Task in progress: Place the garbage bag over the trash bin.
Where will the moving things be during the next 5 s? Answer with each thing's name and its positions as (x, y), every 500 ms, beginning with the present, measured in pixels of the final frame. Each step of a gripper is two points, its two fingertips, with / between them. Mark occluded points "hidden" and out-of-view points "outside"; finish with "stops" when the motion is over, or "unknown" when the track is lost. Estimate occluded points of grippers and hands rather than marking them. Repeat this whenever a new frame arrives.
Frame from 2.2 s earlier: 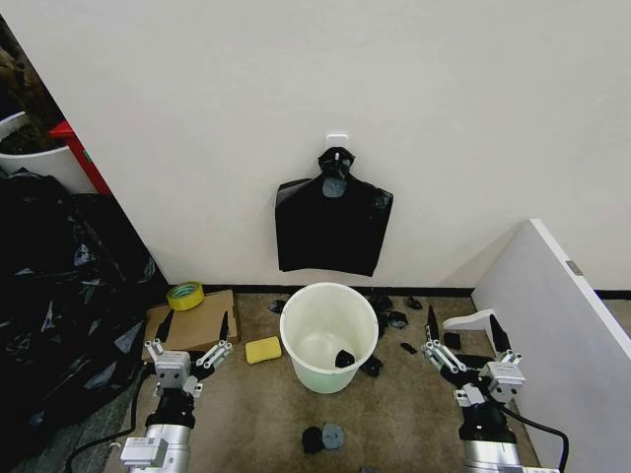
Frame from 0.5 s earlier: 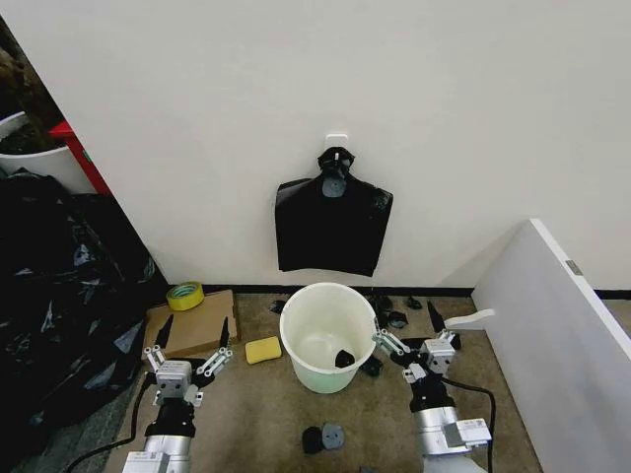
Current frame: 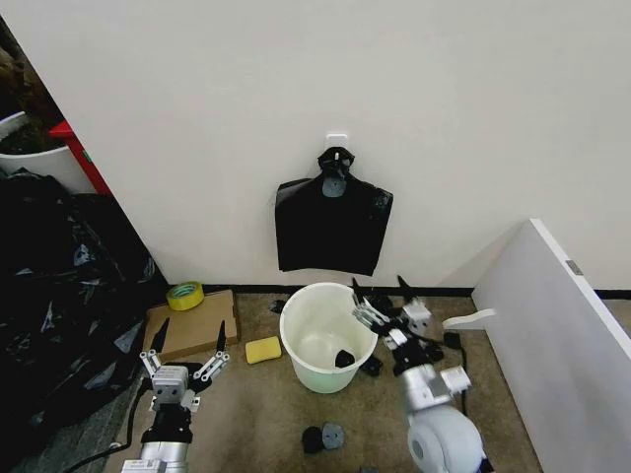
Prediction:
black garbage bag: (332, 222) (332, 222) (332, 222) (332, 222) (332, 222) (332, 222) (332, 221) (330, 228) (327, 236) (326, 246) (326, 258)
robot's right gripper: (395, 277)/(357, 281) (356, 232)/(322, 236) (350, 204)/(317, 207) (345, 189)/(314, 190) (334, 186)/(321, 187) (335, 190)/(335, 190) (334, 226)/(334, 226) (330, 269)/(330, 269) (322, 301)/(322, 301) (321, 341)/(320, 341) (319, 361)/(319, 361)

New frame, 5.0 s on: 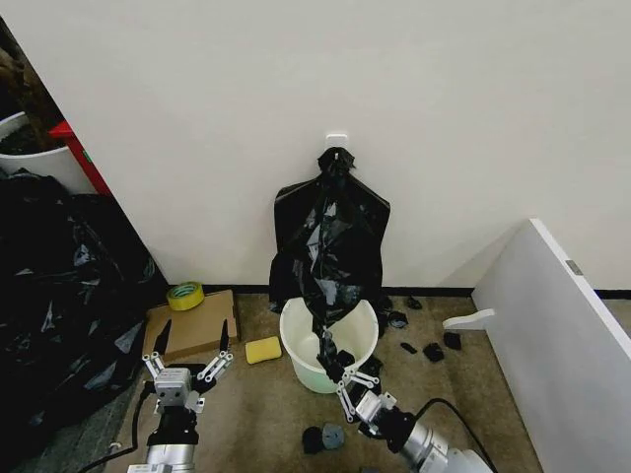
black garbage bag: (326, 258) (323, 264) (324, 265) (331, 249) (337, 239) (339, 237) (339, 238) (341, 238) (337, 242) stops
robot's left gripper: (172, 323)/(224, 324) (173, 323)/(224, 323) (174, 323)/(225, 323) (175, 323)/(226, 323) (176, 322)/(226, 322) (174, 323)/(225, 323) (173, 322)/(223, 321) (173, 318)/(223, 318) (213, 279)/(255, 283) (263, 267)/(294, 268) (286, 251)/(310, 249)
robot's right gripper: (319, 361)/(319, 361) (318, 374)/(318, 374) (323, 377)/(322, 377) (331, 346)/(327, 351) (355, 299)/(329, 317) (353, 267)/(318, 280) (357, 263)/(339, 268) (356, 261)/(356, 261) (355, 260)/(354, 260) (345, 260)/(345, 260) (351, 259)/(351, 259)

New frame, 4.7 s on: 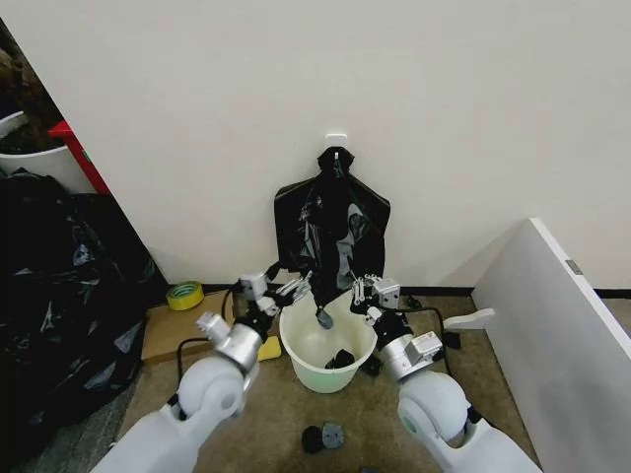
black garbage bag: (335, 244) (335, 245) (336, 245) (335, 243) (329, 250) (340, 257) (343, 289) (334, 308) (335, 316) (331, 323) (322, 331)
robot's left gripper: (285, 260)/(313, 261) (291, 252)/(311, 250) (297, 250)/(314, 247) (303, 246)/(304, 245) (278, 245)/(278, 245) (298, 255)/(298, 255) (302, 269)/(302, 269) (289, 278)/(289, 278) (304, 300)/(304, 300) (289, 308)/(289, 308) (269, 327)/(269, 327)
robot's right gripper: (350, 259)/(350, 259) (351, 259)/(351, 259) (354, 258)/(354, 258) (354, 258)/(354, 258) (365, 259)/(365, 259) (391, 263)/(391, 263) (383, 294)/(382, 294) (369, 318)/(369, 318) (387, 328)/(387, 328) (387, 335)/(387, 335) (385, 356)/(385, 356)

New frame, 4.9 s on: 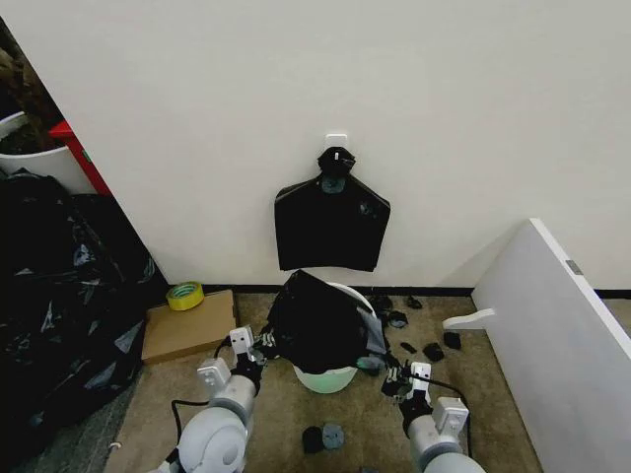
black garbage bag: (322, 329) (322, 337) (323, 340) stops
robot's left gripper: (272, 324)/(272, 324) (262, 345)/(262, 345) (261, 344)/(261, 343) (247, 345)/(258, 345) (239, 347)/(269, 351) (221, 352)/(264, 357) (179, 341)/(228, 341) (198, 350)/(245, 352) (211, 360)/(260, 361) (212, 361)/(261, 361) (217, 360)/(265, 358)
robot's right gripper: (385, 355)/(385, 355) (384, 383)/(384, 383) (383, 364)/(383, 364) (385, 372)/(375, 374) (402, 379)/(372, 392) (422, 329)/(383, 345) (388, 288)/(361, 305) (355, 276)/(338, 298) (344, 278)/(331, 301) (337, 284)/(329, 296) (338, 292)/(338, 293)

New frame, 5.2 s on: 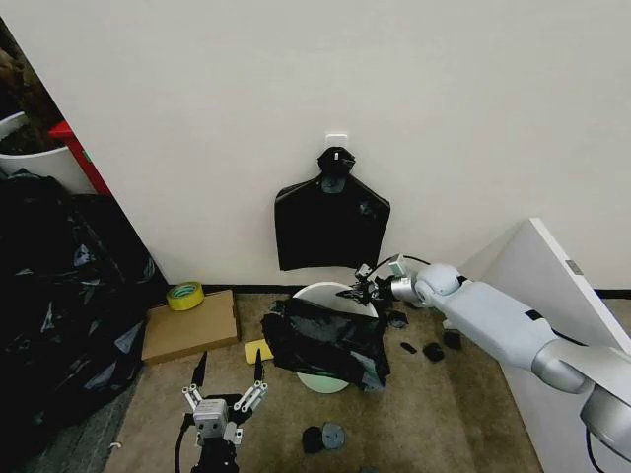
black garbage bag: (326, 343) (330, 345) (320, 339) (310, 332) (307, 335) (306, 339) (308, 342) stops
robot's left gripper: (217, 360)/(265, 358) (222, 360)/(271, 359) (220, 355)/(269, 356) (178, 351)/(229, 351) (169, 346)/(219, 345) (172, 346)/(222, 344) (181, 349)/(230, 347) (184, 349)/(233, 348) (179, 349)/(227, 347) stops
robot's right gripper: (339, 294)/(339, 294) (354, 293)/(354, 293) (379, 303)/(379, 303) (366, 302)/(365, 302) (368, 314)/(367, 314) (364, 322)/(363, 322) (367, 331)/(360, 329) (398, 319)/(372, 315) (356, 295)/(317, 312) (315, 314)/(285, 335) (303, 319)/(288, 333)

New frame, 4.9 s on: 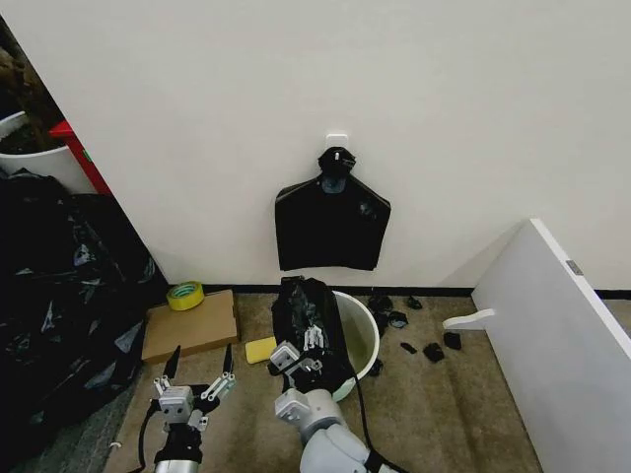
black garbage bag: (310, 343) (310, 343) (309, 342) (309, 339) (309, 339) (309, 339) (309, 337) (310, 333) (310, 328) (320, 325) (334, 328)
robot's left gripper: (181, 349)/(228, 346) (184, 345)/(231, 342) (217, 348)/(260, 351) (234, 329)/(271, 333) (264, 330)/(298, 334) (270, 338)/(302, 340) (280, 338)/(297, 337) (281, 335)/(282, 335) (271, 329)/(271, 329) (272, 328)/(273, 328) (285, 322)/(286, 322)
robot's right gripper: (301, 317)/(282, 333) (309, 326)/(308, 327) (315, 322)/(315, 322) (321, 313)/(320, 313) (322, 312)/(322, 312) (321, 314)/(320, 314) (321, 315)/(320, 315) (327, 314)/(326, 314) (347, 302)/(346, 302) (380, 295)/(380, 295) (404, 316)/(403, 316)

